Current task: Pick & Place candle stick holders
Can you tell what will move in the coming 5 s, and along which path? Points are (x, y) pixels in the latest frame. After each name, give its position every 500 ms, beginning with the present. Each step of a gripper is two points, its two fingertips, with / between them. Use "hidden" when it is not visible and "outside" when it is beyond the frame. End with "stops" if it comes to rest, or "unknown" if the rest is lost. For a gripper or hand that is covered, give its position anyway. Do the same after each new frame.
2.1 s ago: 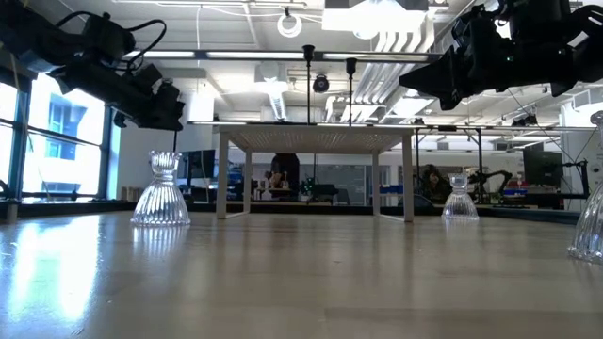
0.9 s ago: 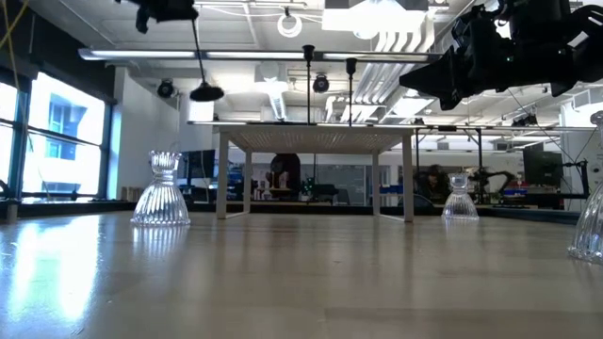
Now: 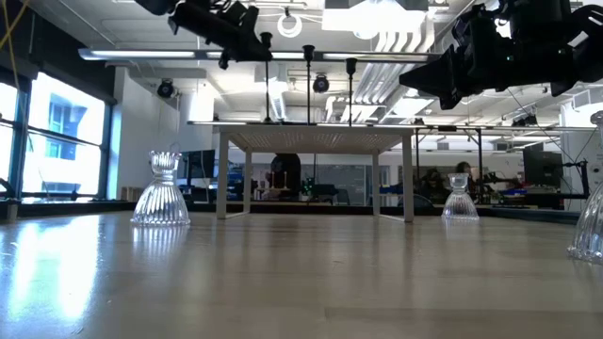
robot's left gripper: (270, 57)/(272, 55) (272, 61)/(273, 60) (276, 68)/(278, 67) (277, 67)/(278, 66) (275, 67)/(278, 65) (264, 51)/(270, 44) (237, 26)/(237, 23) (245, 77)/(245, 76) (235, 70)/(235, 70) stops
robot's right gripper: (400, 79)/(400, 79) (400, 79)/(400, 79) (400, 79)/(400, 79) (400, 79)/(400, 79) (400, 79)/(400, 79) (400, 79)/(400, 79) (402, 65)/(401, 65) (409, 52)/(409, 52) (435, 92)/(435, 92) (455, 120)/(455, 120) (447, 157)/(464, 158)

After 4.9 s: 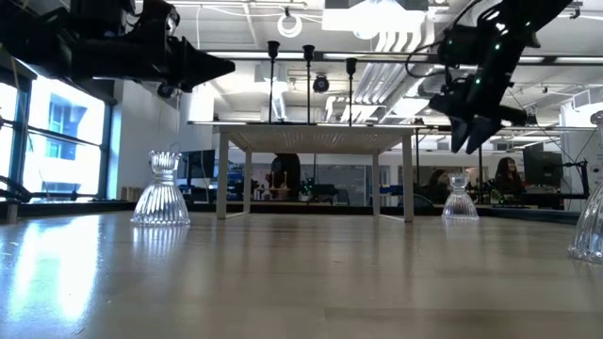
ribbed glass candlestick holder: (460, 197) (460, 197) (456, 197) (452, 194) (450, 169) (422, 93) (378, 80) (362, 102) (360, 111) stops
robot's left gripper: (235, 67)/(235, 67) (235, 68)/(235, 68) (235, 74)/(235, 74) (235, 79)/(235, 79) stops
robot's right gripper: (452, 152)/(464, 153) (445, 177)/(467, 175) (443, 181)/(462, 180) (443, 181)/(457, 181) (444, 156)/(458, 158) (421, 57)/(434, 65) (362, 56)/(372, 64) (356, 88)/(366, 92) (355, 100)/(365, 104) (351, 96)/(365, 100) (370, 46)/(377, 48)

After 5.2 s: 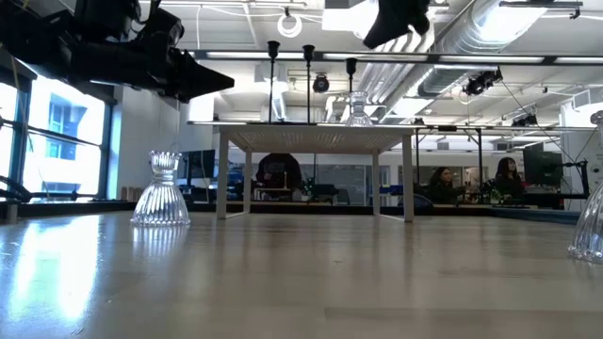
ribbed glass candlestick holder: (162, 189) (162, 189) (162, 189) (162, 189) (162, 189) (162, 189) (162, 189) (162, 189) (162, 189) (161, 189) (175, 154)
robot's left gripper: (234, 82)/(234, 82) (242, 71)/(242, 71) (226, 50)/(226, 50) (171, 67)/(171, 67) (162, 107)/(161, 100) (171, 128)/(177, 118) (178, 141)/(172, 132) (181, 152)/(172, 145) (169, 167)/(159, 163) (171, 166)/(166, 163) (173, 145)/(168, 140)
robot's right gripper: (364, 46)/(367, 48) (383, 39)/(383, 40) (402, 40)/(402, 40) (407, 52)/(407, 52) stops

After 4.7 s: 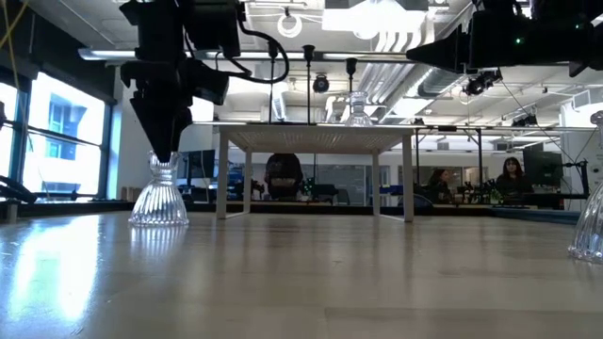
ribbed glass candlestick holder: (160, 189) (185, 131) (248, 59) (257, 81) (267, 103) (263, 107) stops
robot's left gripper: (169, 166)/(164, 163) (191, 112)/(188, 103) (240, 45)/(246, 33) (257, 66)/(264, 55) (265, 89)/(272, 82) (266, 96)/(273, 91) (266, 96)/(275, 89) (273, 51)/(279, 46) (284, 44)/(285, 43) (276, 66)/(276, 66) (228, 80)/(228, 80)
robot's right gripper: (407, 54)/(407, 54) (407, 54)/(407, 54) (407, 51)/(407, 51) (407, 44)/(407, 44) (407, 43)/(407, 43) (407, 43)/(407, 43) (407, 43)/(407, 43) (408, 42)/(408, 42) (407, 47)/(407, 47) (405, 66)/(405, 66) (440, 82)/(440, 82)

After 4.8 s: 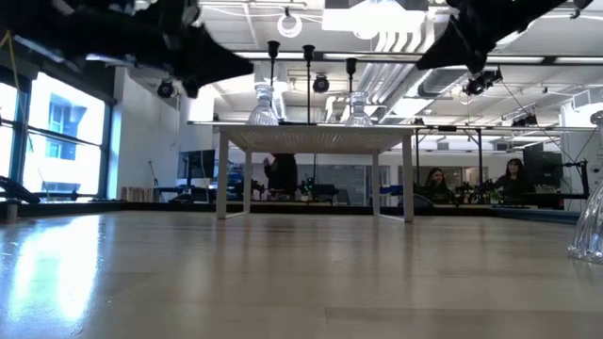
ribbed glass candlestick holder: (601, 192) (601, 192) (601, 192) (601, 192) (601, 192) (601, 180) (441, 133) (333, 70) (315, 99) (317, 109) (316, 110)
robot's left gripper: (255, 69)/(255, 69) (218, 83)/(218, 83) (216, 99)/(216, 99) stops
robot's right gripper: (414, 67)/(414, 67) (478, 86)/(478, 86) (534, 77)/(526, 92) outside/(594, 112) outside outside (455, 109)/(443, 118) (339, 46)/(341, 56) (318, 81)/(321, 84) (317, 98)/(319, 100) (315, 98)/(316, 99)

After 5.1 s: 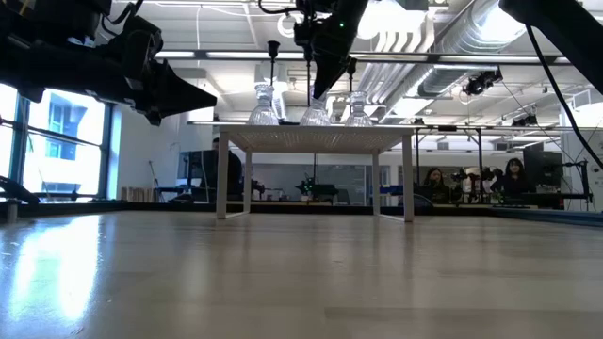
robot's right gripper: (315, 98)/(317, 99) (308, 95)/(311, 96) (319, 80)/(321, 81) (320, 87)/(320, 88) (321, 94)/(321, 94) (312, 90)/(312, 90) (311, 73)/(311, 74) (335, 86)/(335, 86) (322, 89)/(322, 89) (326, 63)/(326, 63) (314, 68)/(314, 68)

